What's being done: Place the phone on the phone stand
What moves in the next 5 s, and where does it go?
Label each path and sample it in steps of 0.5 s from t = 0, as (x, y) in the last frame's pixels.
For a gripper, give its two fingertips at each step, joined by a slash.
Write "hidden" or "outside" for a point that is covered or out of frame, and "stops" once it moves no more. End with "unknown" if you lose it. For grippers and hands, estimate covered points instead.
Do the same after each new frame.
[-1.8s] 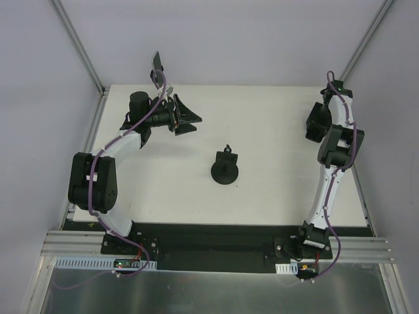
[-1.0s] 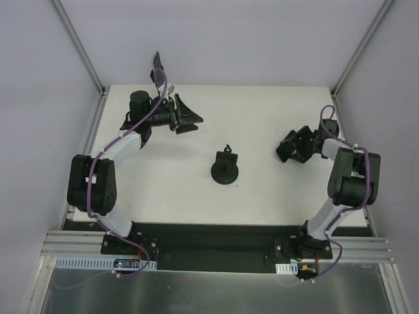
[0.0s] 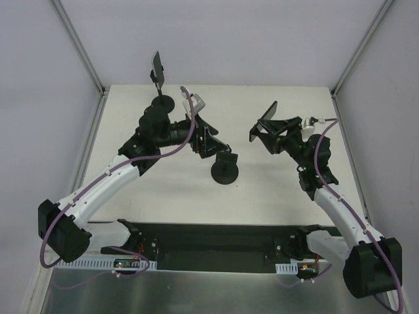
black phone: (263, 121) (237, 127) (224, 130) (219, 133) (221, 136) (220, 149) (222, 165) (226, 179) (226, 186) (222, 190) (218, 175)
robot's left gripper: (219, 132)/(228, 146) (215, 137)/(225, 151) (215, 136)/(221, 144) (213, 137)/(214, 139) (215, 143)/(216, 144) (213, 152)/(214, 154) (210, 165)/(211, 167) (217, 178)/(217, 180) (217, 184)/(217, 186) (213, 172)/(211, 190) (202, 143)/(204, 164)
robot's right gripper: (259, 121)/(258, 132) (225, 131)/(227, 141) (216, 131)/(217, 142) (214, 137)/(219, 148) (248, 161)/(269, 155) (252, 181)/(270, 164) (251, 185)/(263, 162) (233, 179)/(238, 163) (229, 192)/(230, 185) (225, 196)/(225, 195) (219, 177)/(219, 176)

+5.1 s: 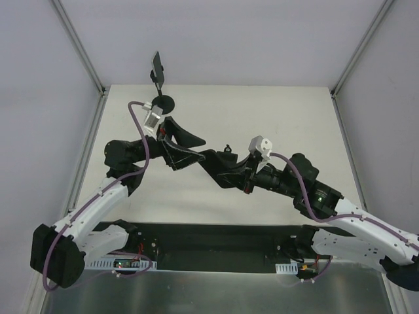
black phone: (217, 169) (211, 161) (203, 157) (198, 149) (195, 148) (191, 148) (189, 148) (184, 131) (192, 136) (201, 151) (205, 156)
black phone stand with round base: (225, 166) (225, 166) (225, 166) (225, 166) (225, 166) (225, 166) (223, 165) (212, 136) (195, 149) (187, 163) (182, 174)
robot's left gripper: (205, 142)/(204, 155) (204, 150)/(203, 152) (202, 152)/(202, 153) (200, 141)/(200, 142) (189, 137)/(190, 138) (189, 138)/(189, 138) (189, 138)/(190, 139) (185, 129)/(186, 129) (192, 125)/(193, 126) (202, 144)/(202, 145) (208, 149)/(208, 150)
robot's right gripper: (218, 173)/(218, 172) (211, 165)/(212, 164) (204, 166)/(204, 165) (217, 166)/(236, 156) (230, 164)/(250, 160) (234, 161)/(242, 159) (235, 156)/(236, 156) (221, 127)/(222, 126) (206, 137)/(207, 136) (198, 147)/(198, 147) (193, 155)/(194, 155)

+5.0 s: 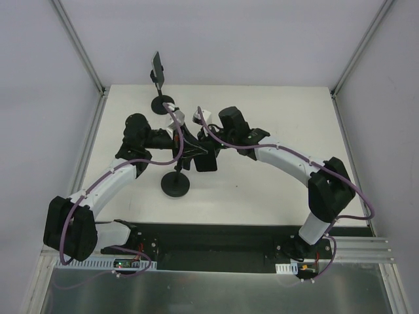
black phone: (206, 156) (204, 156) (204, 154) (199, 142) (183, 132) (172, 126) (165, 121) (161, 118) (144, 105) (150, 102) (160, 102)
black phone stand with round base: (181, 175) (183, 174) (186, 169) (192, 154) (179, 146) (169, 142) (166, 140) (161, 138) (142, 124) (150, 121) (159, 120)
robot's left gripper: (208, 149)/(208, 150) (208, 148)/(208, 149) (208, 148)/(208, 150) (198, 133)/(199, 134) (196, 131)/(196, 131) (170, 118)/(172, 119) (162, 115)/(163, 115) (160, 113)/(161, 113) (142, 95)/(143, 95) (149, 93)/(150, 93) (158, 93)/(159, 93)
robot's right gripper: (193, 155)/(194, 155) (197, 153)/(197, 152) (199, 151)/(199, 151) (206, 138)/(206, 137) (209, 138)/(210, 138) (205, 131)/(221, 128) (231, 125)/(247, 122) (220, 129)/(235, 124) (228, 123)/(242, 120) stops

